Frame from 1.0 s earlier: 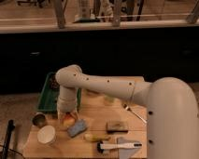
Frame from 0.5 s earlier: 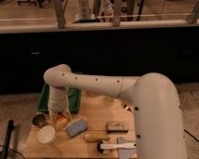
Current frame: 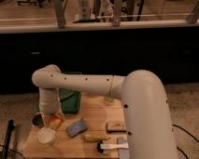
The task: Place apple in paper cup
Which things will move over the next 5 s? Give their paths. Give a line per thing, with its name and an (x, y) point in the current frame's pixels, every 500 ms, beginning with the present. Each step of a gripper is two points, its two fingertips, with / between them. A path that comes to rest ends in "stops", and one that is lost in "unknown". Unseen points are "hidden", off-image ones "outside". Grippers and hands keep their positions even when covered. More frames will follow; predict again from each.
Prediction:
red-yellow apple: (55, 122) (49, 123) (45, 125) (42, 127) (41, 128) (38, 129) (42, 132) (47, 135) stops
robot's right gripper: (52, 128)/(50, 129) (47, 130)/(45, 131) (42, 132)/(40, 133) (39, 134)/(37, 135) (44, 133)/(29, 138) (49, 130)/(20, 140) (49, 129)/(20, 140) (50, 129)/(21, 140) (51, 128)/(22, 140) stops

